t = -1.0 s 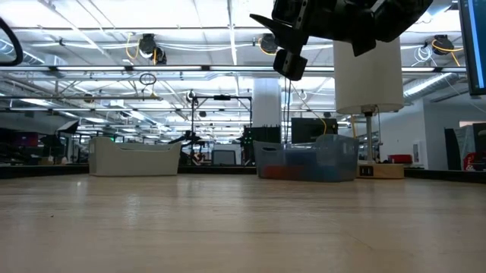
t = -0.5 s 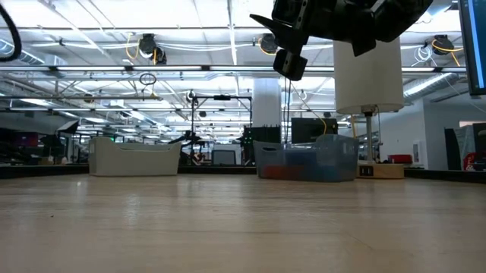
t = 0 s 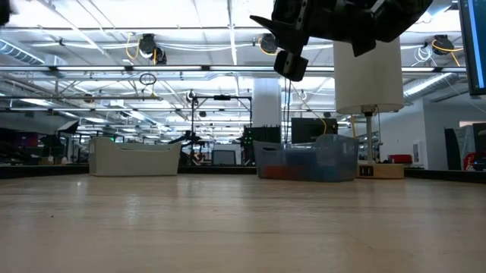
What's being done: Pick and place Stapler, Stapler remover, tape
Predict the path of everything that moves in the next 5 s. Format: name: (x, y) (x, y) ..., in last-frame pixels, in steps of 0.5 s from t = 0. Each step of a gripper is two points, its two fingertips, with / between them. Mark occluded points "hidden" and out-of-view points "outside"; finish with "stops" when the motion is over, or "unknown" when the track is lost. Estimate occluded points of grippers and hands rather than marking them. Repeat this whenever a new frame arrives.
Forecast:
robot's left gripper: outside (104, 8)/outside outside (104, 18)/outside (123, 51)/(120, 38) (117, 60)/(112, 47) (119, 78)/(115, 67) (120, 93)/(117, 83) stops
robot's right gripper: outside/(250, 16) outside outside/(309, 5) (383, 4)/(368, 26) (369, 42)/(360, 59) (366, 48)/(358, 63) (363, 52)/(356, 66) (368, 41)/(360, 55) (371, 73)/(366, 85) (370, 90)/(367, 98) (371, 94)/(367, 100)

